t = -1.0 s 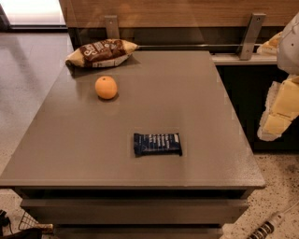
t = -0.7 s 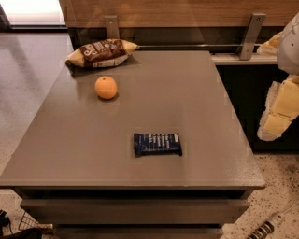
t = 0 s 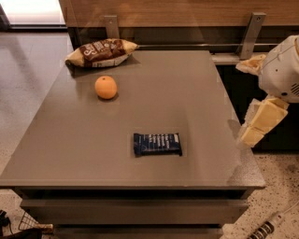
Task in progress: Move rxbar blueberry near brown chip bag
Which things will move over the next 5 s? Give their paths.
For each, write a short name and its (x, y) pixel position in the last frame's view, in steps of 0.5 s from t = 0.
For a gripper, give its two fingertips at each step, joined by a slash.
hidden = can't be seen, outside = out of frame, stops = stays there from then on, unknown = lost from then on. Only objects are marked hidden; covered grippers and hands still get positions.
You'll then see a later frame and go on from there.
blue snack bar: (157, 144) (157, 144) (157, 144) (157, 144) (157, 144) (157, 144) (157, 144) (157, 145) (155, 148) (162, 132) (178, 96)
white gripper with yellow fingers: (236, 67)/(240, 146) (214, 79)/(219, 152) (192, 91)/(199, 158) (184, 98)/(189, 165) (176, 106)/(180, 171) (169, 113)/(171, 175) (163, 120)/(163, 173) (157, 131)/(158, 160) (156, 135)/(156, 157) (164, 119)/(164, 139) (180, 84)/(181, 102)

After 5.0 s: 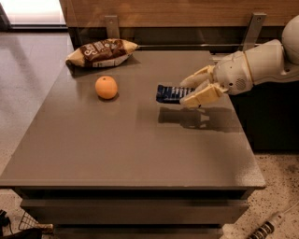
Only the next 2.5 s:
blue snack bar: (178, 96) (182, 75) (175, 63) (167, 55) (165, 54) (163, 52)
white gripper with yellow fingers: (180, 84)/(181, 102) (185, 65)/(184, 80) (179, 56)/(176, 67) (171, 50)/(167, 59) (169, 49)/(165, 57) (167, 47)/(163, 56)

